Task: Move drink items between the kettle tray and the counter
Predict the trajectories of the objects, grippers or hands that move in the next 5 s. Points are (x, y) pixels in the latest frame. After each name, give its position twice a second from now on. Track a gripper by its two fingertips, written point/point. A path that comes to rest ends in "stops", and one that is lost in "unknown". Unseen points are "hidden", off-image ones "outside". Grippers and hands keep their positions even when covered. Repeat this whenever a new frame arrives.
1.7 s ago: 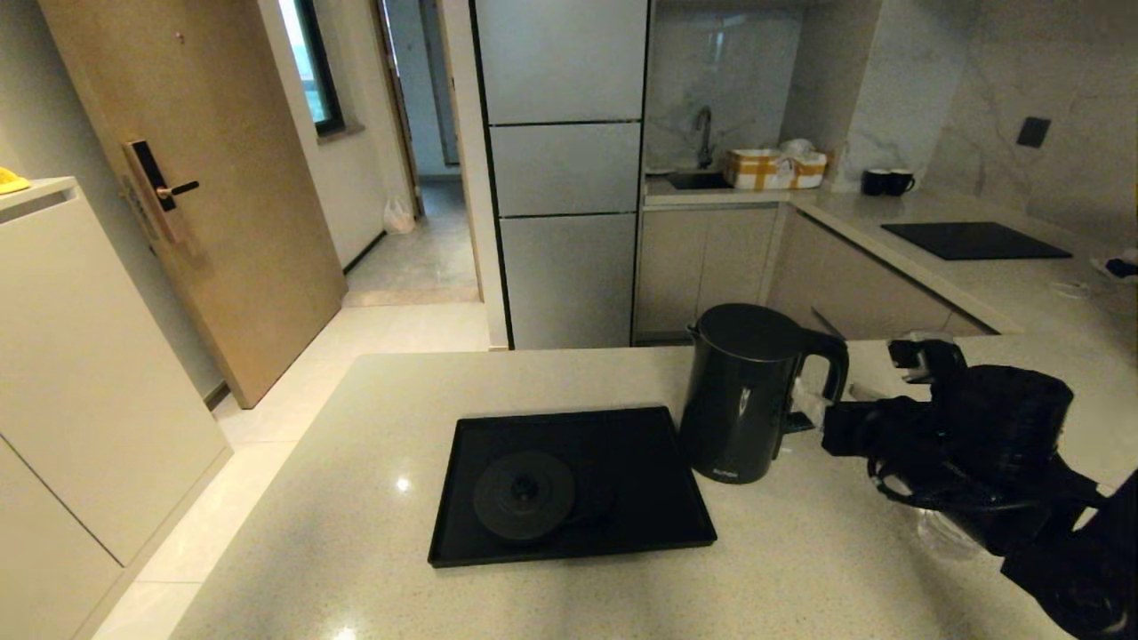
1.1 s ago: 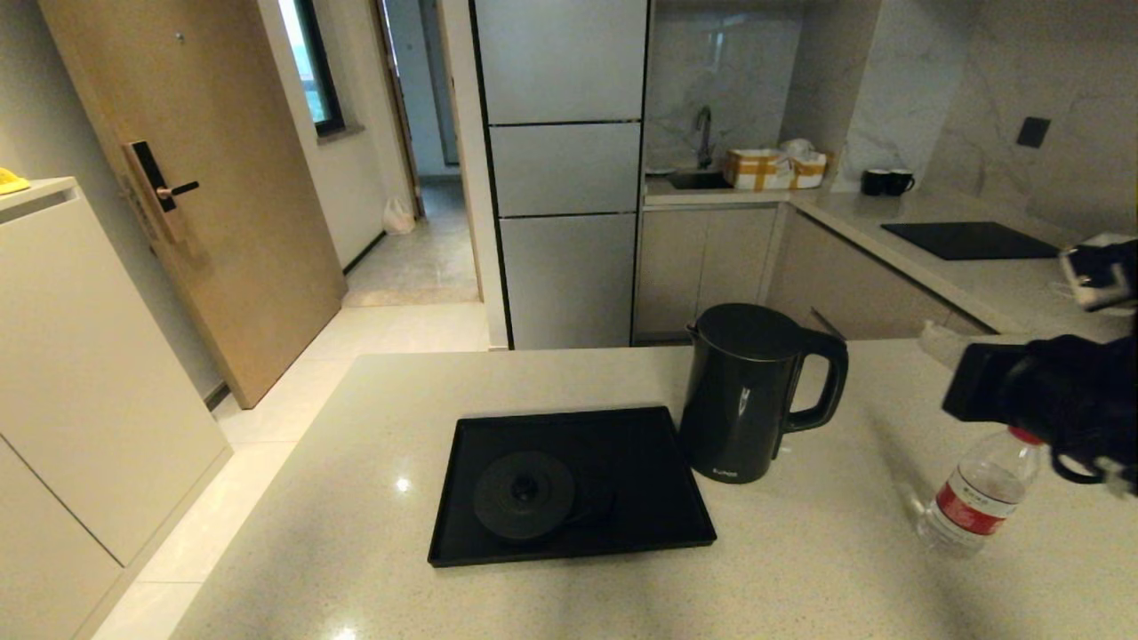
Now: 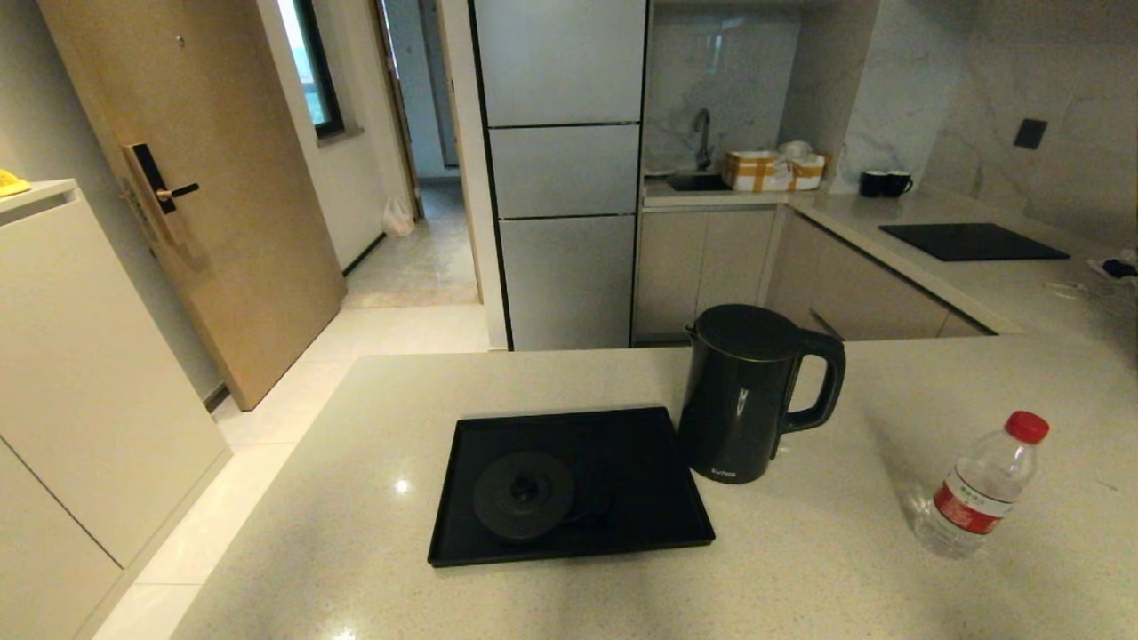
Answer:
robot's right gripper: outside outside outside outside outside outside outside outside outside (1133, 516)/(1135, 516) (942, 442)/(944, 442)

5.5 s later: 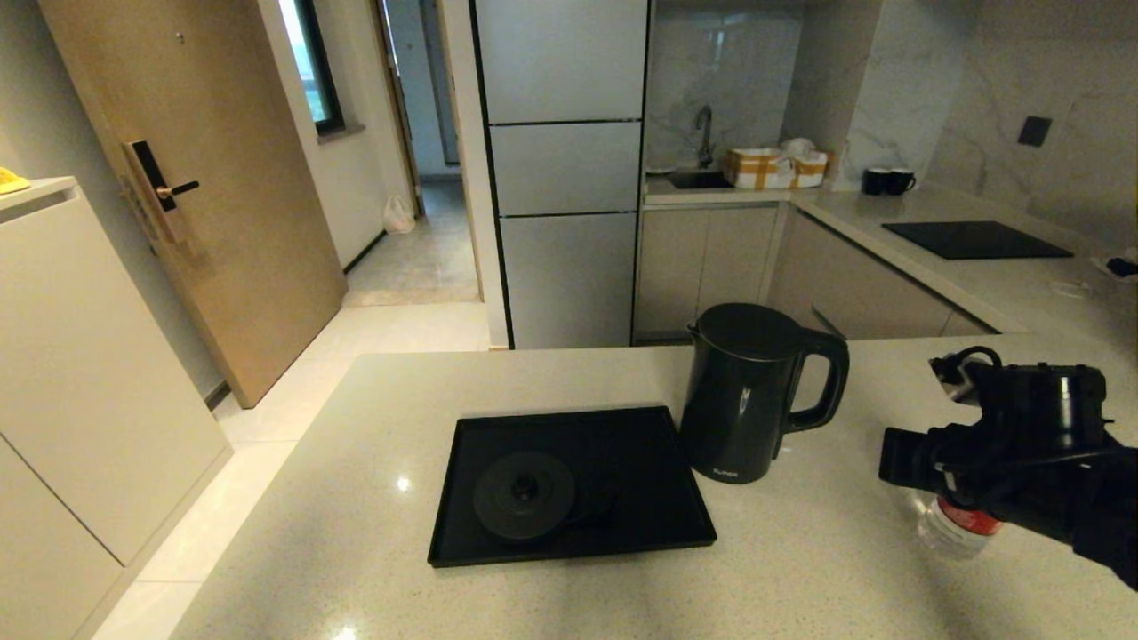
robot's right gripper: (864, 444)/(866, 445) (848, 438)/(877, 442) (823, 433)/(882, 441) (799, 420)/(867, 429) (799, 410)/(870, 419) (803, 401)/(874, 407) (785, 398)/(854, 398) (779, 394)/(846, 394) (778, 384)/(845, 383) stops

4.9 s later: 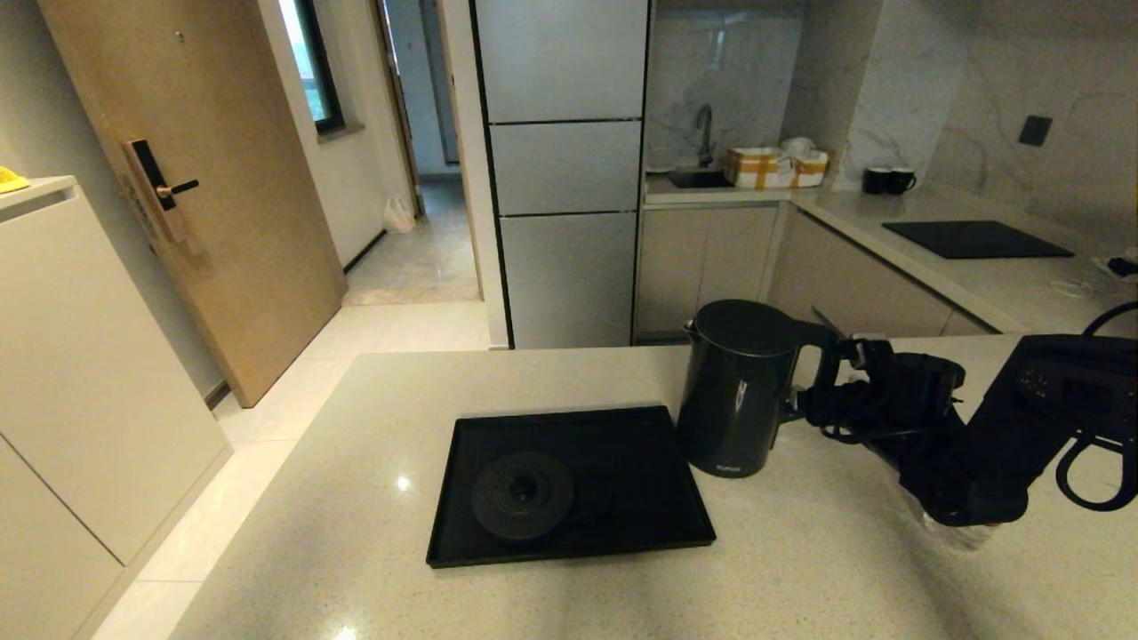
black electric kettle: (749, 386) (749, 386) (749, 386) (756, 387) (756, 383) (754, 377) (713, 386) (651, 402) (590, 417) (534, 425) (509, 429)
robot's right gripper: (780, 384)/(846, 380) (780, 385)/(846, 380) (784, 385)/(843, 381) (809, 381)/(822, 380) (808, 382)/(822, 381) (804, 357)/(819, 357) (801, 340)/(818, 340) (712, 348)/(729, 346) (644, 364)/(660, 360) (601, 367)/(617, 363) (560, 386)/(576, 381)

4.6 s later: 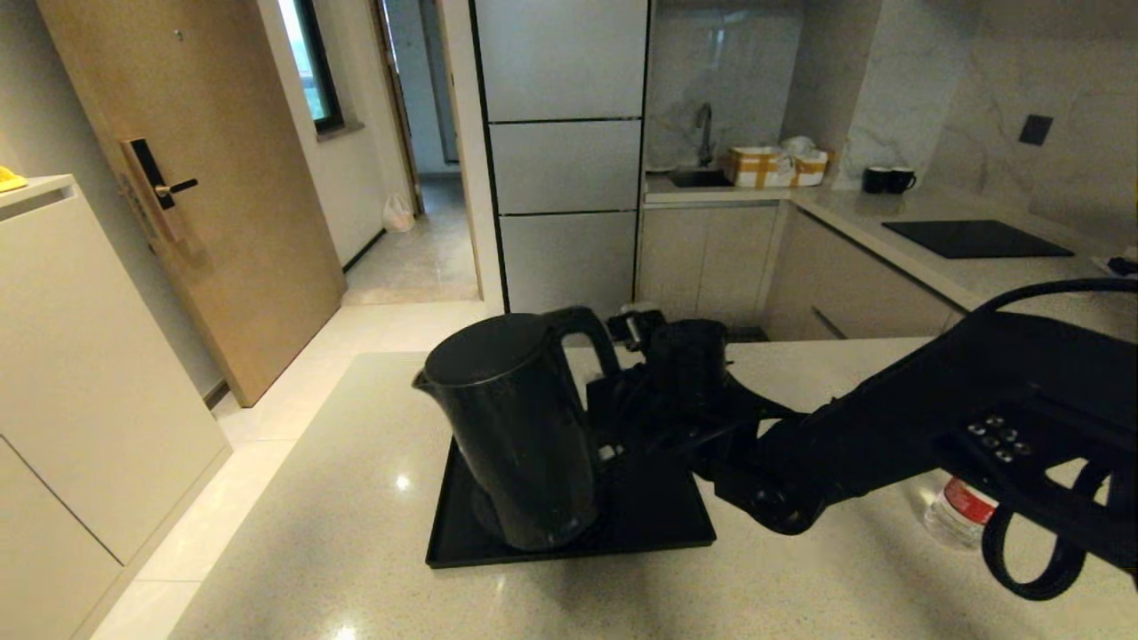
black electric kettle: (523, 427) (506, 429) (489, 432) (502, 424) (512, 419) (507, 423) (514, 421) (518, 422) stops
robot's right gripper: (586, 374)/(603, 369) (556, 386)/(572, 381) (554, 387)/(569, 382) (566, 384)/(580, 379) (572, 391)/(586, 387) (570, 398)/(584, 393) (580, 398)/(594, 393) (593, 384)/(607, 379) (590, 393)/(604, 389) (584, 413)/(597, 408) (588, 417)/(601, 412)

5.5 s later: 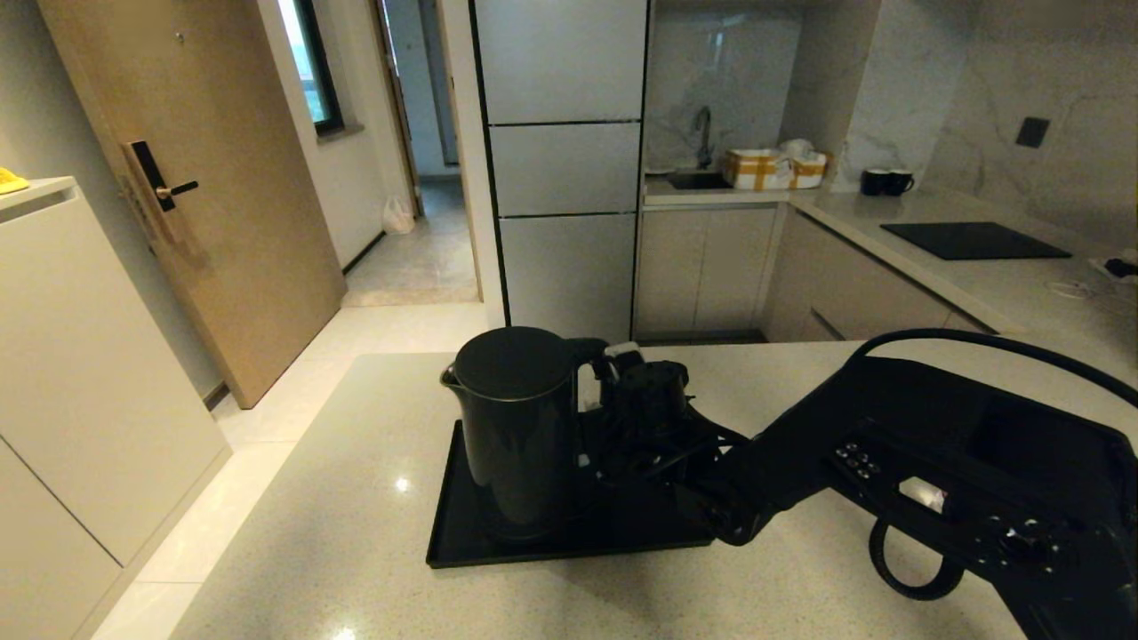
black electric kettle: (523, 428) (514, 432) (505, 436) (497, 439) stops
robot's right gripper: (589, 417)/(603, 412) (581, 428)/(612, 416) (568, 428)/(619, 409) (548, 440)/(611, 413) (554, 450)/(621, 421) (571, 450)/(641, 421) (563, 438)/(637, 408) (596, 419)/(680, 379) (859, 311)/(911, 298) outside outside

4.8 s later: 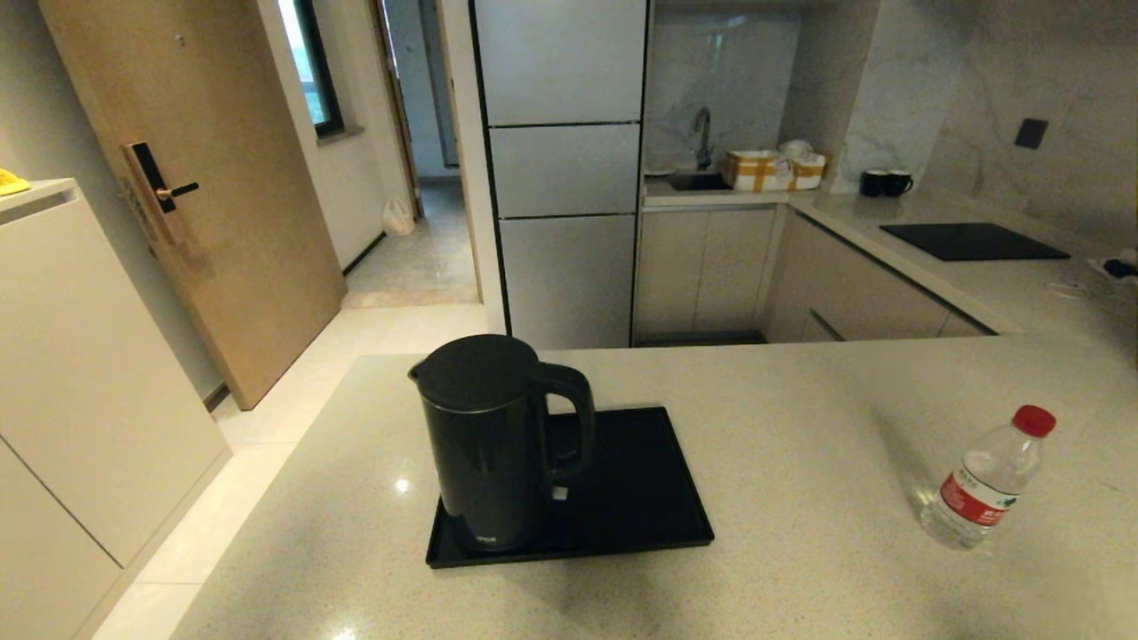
water bottle with red cap: (985, 480) (985, 480) (985, 480) (985, 480) (985, 480) (985, 480) (984, 476) (982, 470) (909, 446) (801, 413) (692, 380)
robot's right gripper: outside outside outside outside (1088, 540)/outside (973, 488)/(1064, 512) (945, 461)/(1040, 482) (931, 459)/(999, 472) (923, 451)/(966, 456) (831, 391)/(871, 390) (655, 387)/(691, 377)

